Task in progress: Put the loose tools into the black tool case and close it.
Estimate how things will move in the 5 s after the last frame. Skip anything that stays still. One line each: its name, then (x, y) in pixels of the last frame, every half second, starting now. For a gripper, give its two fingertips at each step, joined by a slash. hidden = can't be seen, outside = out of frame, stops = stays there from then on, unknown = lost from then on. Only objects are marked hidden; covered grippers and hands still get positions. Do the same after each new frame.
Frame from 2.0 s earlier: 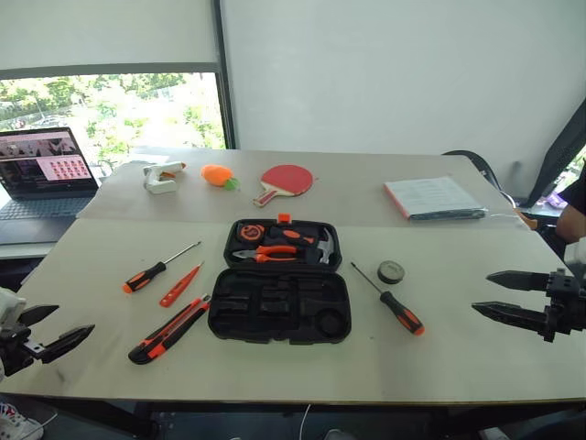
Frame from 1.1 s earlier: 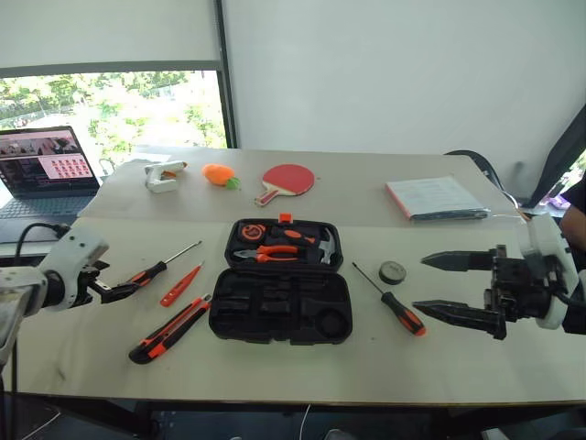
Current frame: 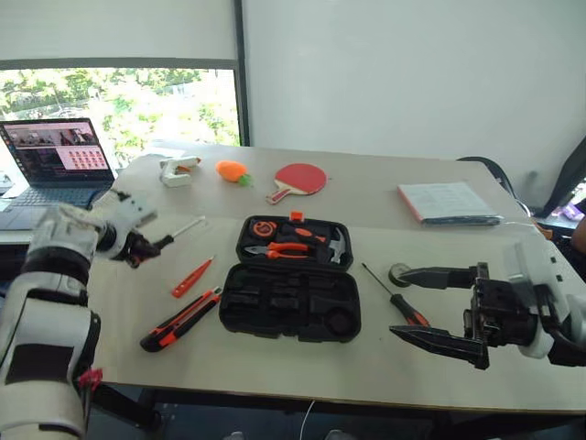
black and orange screwdriver: (167, 241) (268, 259) (286, 275) (284, 273) (283, 273) (285, 274) (288, 277) (284, 275) stops
left gripper: (152, 246)/(161, 252) (247, 258)/(253, 265) (259, 274)/(263, 282) (260, 274)/(260, 285) (272, 261)/(270, 268) (282, 266)/(278, 271) (288, 273)/(284, 279) (283, 235)/(290, 267) (284, 217)/(277, 250) (282, 216)/(277, 252) (280, 215)/(277, 253)
right gripper: (398, 277)/(389, 328) (401, 276)/(388, 324) (402, 277)/(385, 322) (399, 271)/(382, 317) (395, 274)/(376, 318) (394, 276)/(376, 320) (394, 278)/(376, 321) (454, 300)/(424, 327) (502, 326)/(471, 350) (464, 318)/(441, 335) (426, 310)/(412, 320)

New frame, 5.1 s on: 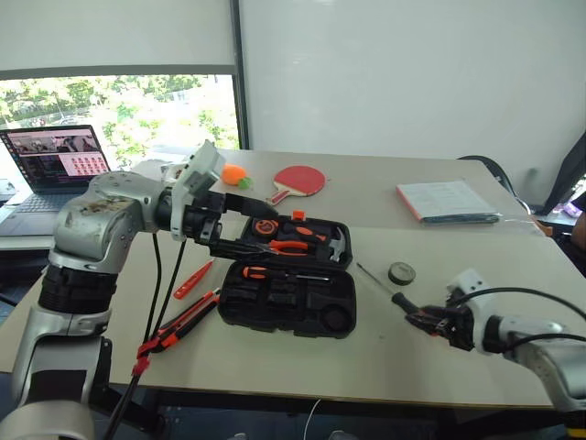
black and orange screwdriver: (398, 299) (372, 284) (336, 285) (300, 286) (300, 286) (300, 287) (297, 287) (297, 287) (300, 287) stops
left gripper: (279, 214)/(277, 253) (267, 209)/(269, 250) (258, 209)/(263, 250) (249, 208)/(257, 250) (253, 210)/(259, 251) (253, 212)/(258, 252) (250, 214)/(257, 255) (221, 236)/(230, 276) (133, 272)/(151, 304) (141, 269)/(159, 288) (189, 267)/(196, 274)
right gripper: (418, 309)/(406, 317) (394, 285)/(384, 300) (360, 274)/(353, 298) (325, 263)/(322, 296) (307, 280)/(303, 286) (306, 281)/(301, 287) (301, 281)/(297, 288) (308, 273)/(304, 282) (330, 251)/(326, 281) (327, 254)/(324, 304) (321, 258)/(315, 310)

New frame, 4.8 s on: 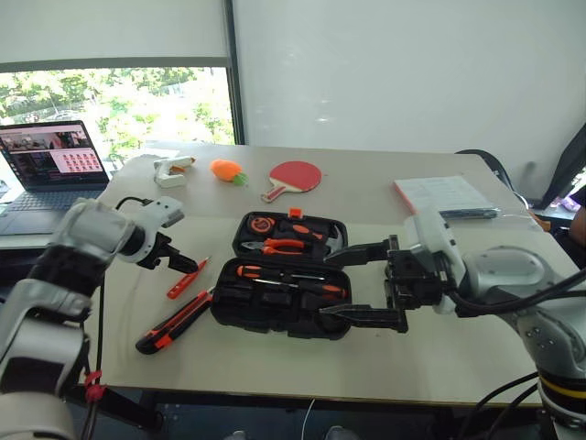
orange voltage tester pen: (188, 279) (191, 276) (190, 274) (197, 248) (230, 263) (261, 284) (262, 286) (262, 288) (257, 289) (249, 286) (254, 286)
left gripper: (190, 263)/(199, 270) (188, 272)/(193, 280) (186, 272)/(191, 280) (190, 249)/(195, 257) (219, 261)/(221, 269) (248, 280)/(246, 288) (250, 282)/(248, 290) (251, 283)/(249, 291) (247, 284)/(244, 292) stops
right gripper: (323, 259)/(319, 311) (318, 256)/(309, 308) (317, 256)/(308, 307) (337, 263)/(327, 312) (341, 271)/(330, 319) (341, 278)/(327, 324) (339, 275)/(325, 320) (339, 273)/(323, 316) (338, 272)/(320, 315) (333, 274)/(314, 317) (331, 273)/(313, 316)

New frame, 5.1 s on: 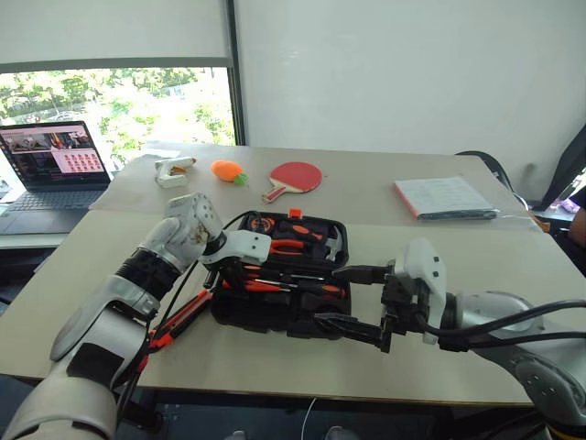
left gripper: (245, 281)/(243, 291) (244, 288)/(244, 299) (242, 283)/(240, 291) (260, 282)/(256, 286) (261, 281)/(257, 286) (262, 281)/(259, 285) (260, 283)/(257, 288) (258, 281)/(255, 286) (259, 278)/(255, 283) (260, 286)/(257, 291) (251, 283)/(249, 291)

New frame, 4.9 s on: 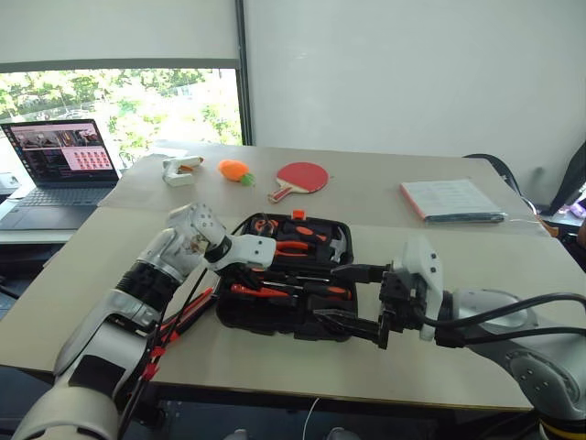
black and orange utility knife: (181, 319) (175, 322) (182, 317) (180, 319) (174, 283) (195, 247) (287, 282) (273, 313) stops
left gripper: (262, 287)/(258, 291) (199, 277)/(206, 299) (130, 304)/(147, 337) (169, 308)/(185, 333) (172, 275)/(185, 295) (192, 238)/(201, 256) (277, 278)/(279, 293) (267, 308)/(269, 324) (262, 299)/(262, 314) (257, 290)/(255, 305) (254, 288)/(250, 302)
right gripper: (331, 271)/(312, 312) (328, 269)/(317, 315) (316, 277)/(313, 326) (312, 280)/(308, 331) (315, 282)/(310, 332) (321, 283)/(316, 334) (323, 287)/(318, 339) (328, 284)/(319, 334) stops

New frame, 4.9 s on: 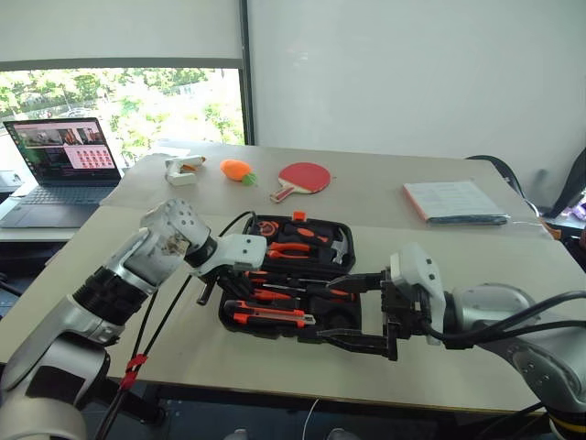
roll of black tape: hidden hidden hidden hidden hidden (402, 273) (398, 272) (400, 272) (401, 272) (365, 285) (339, 305)
left gripper: (255, 288)/(250, 302) (252, 289)/(248, 300) (250, 289)/(246, 298) (254, 291)/(251, 299) (257, 259)/(255, 274) (259, 226)/(260, 249) (260, 210)/(261, 247) (254, 212)/(257, 251) (248, 214)/(253, 256) (253, 219)/(257, 261) (257, 224)/(259, 266)
right gripper: (327, 285)/(317, 334) (327, 284)/(316, 332) (326, 283)/(315, 330) (339, 284)/(327, 329) (404, 294)/(384, 331) (469, 303)/(442, 332) (486, 293)/(459, 318) (443, 279)/(425, 300) (400, 265)/(390, 282) (362, 283)/(354, 298) (337, 307)/(329, 322)

